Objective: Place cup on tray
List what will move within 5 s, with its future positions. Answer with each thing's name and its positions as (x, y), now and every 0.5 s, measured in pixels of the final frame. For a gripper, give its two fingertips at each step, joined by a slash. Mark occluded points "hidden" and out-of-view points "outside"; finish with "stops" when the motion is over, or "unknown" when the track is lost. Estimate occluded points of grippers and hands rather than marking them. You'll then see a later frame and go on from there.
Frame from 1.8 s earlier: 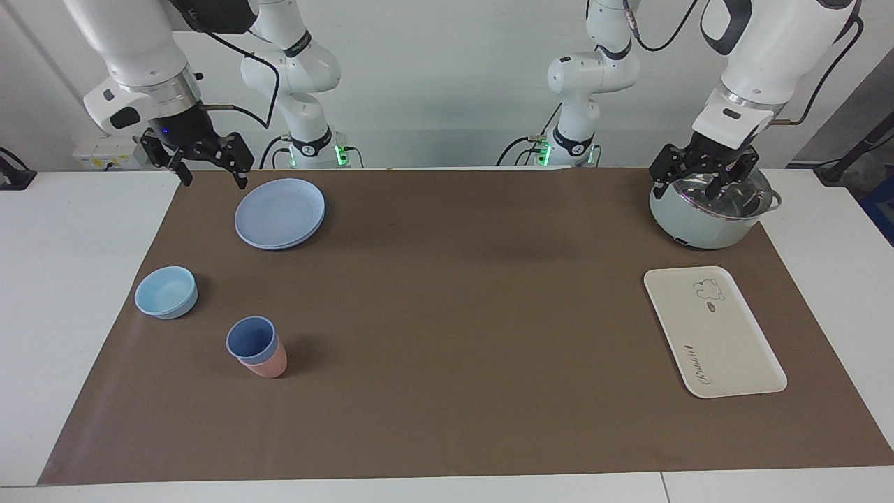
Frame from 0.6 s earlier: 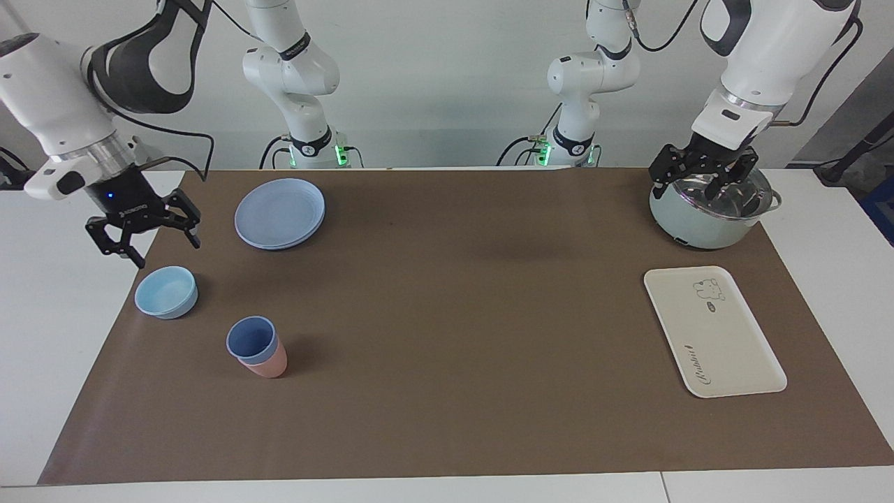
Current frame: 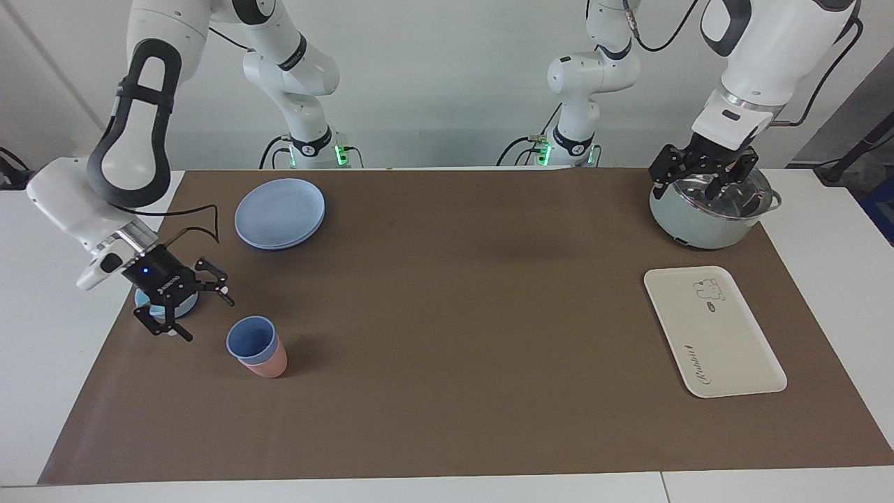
blue cup: (256, 344) (256, 344) (256, 344) (257, 344) (277, 338) (315, 317) (376, 274) (415, 255) (425, 251) (425, 249) (444, 242)
pink cup: (261, 352) (261, 352) (262, 352) (263, 352) (281, 346) (314, 324) (367, 281) (399, 264) (407, 260) stops
robot's left gripper: (660, 195)/(708, 195) (659, 195)/(708, 196) (658, 195)/(706, 196) (657, 195)/(705, 196) (656, 199)/(705, 200) (653, 206)/(701, 208) (586, 214)/(624, 224) (472, 252)/(501, 263) (437, 247)/(461, 257) (444, 253)/(447, 254) (470, 246)/(472, 247)
robot's right gripper: (193, 339)/(232, 307) (226, 364)/(259, 330) (239, 367)/(272, 332) (251, 370)/(285, 337) (261, 371)/(290, 342) (307, 346)/(337, 315) (357, 301)/(386, 272) (393, 282)/(418, 257) (401, 278)/(425, 254) stops

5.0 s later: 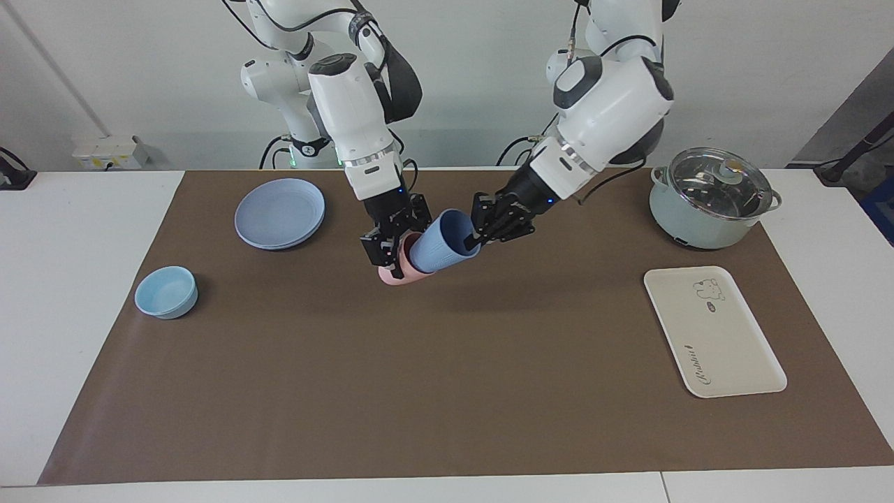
blue cup: (444, 242) (584, 270) (696, 289) (740, 299) (739, 313) stops
pink cup: (407, 260) (363, 289) (331, 310) (321, 316) (322, 317) (305, 323) (270, 336) (264, 352) stops
robot's left gripper: (472, 246)/(474, 247) (627, 273)/(629, 274) (740, 281)/(743, 281) (760, 295)/(761, 294) (763, 309)/(764, 308) (760, 313)/(774, 307) (738, 301)/(778, 295) (679, 273)/(729, 274) (676, 216)/(728, 215) (668, 214)/(719, 215) (656, 210)/(707, 212)
robot's right gripper: (400, 278)/(424, 253) (365, 297)/(400, 274) (317, 330)/(356, 305) (317, 330)/(356, 305) (308, 337)/(346, 312) (303, 342)/(340, 315) (252, 356)/(288, 327) (255, 372)/(286, 344) (261, 368)/(290, 341) (249, 366)/(286, 333) (228, 338)/(271, 304)

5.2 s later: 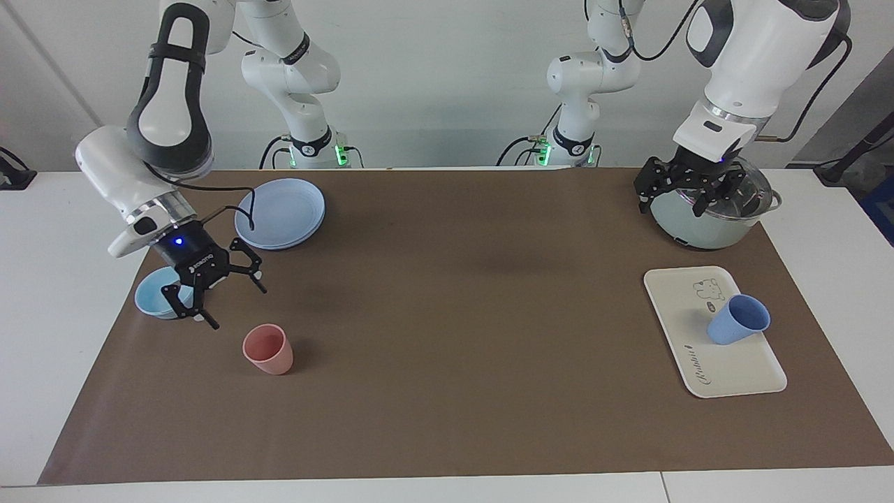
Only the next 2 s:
robot's left gripper: (646, 209)/(697, 212) (666, 209)/(717, 213) (673, 210)/(723, 212) stops
robot's right gripper: (221, 328)/(265, 295) (215, 293)/(265, 270) (202, 222)/(253, 220) (181, 167)/(233, 170) (181, 172)/(233, 175)

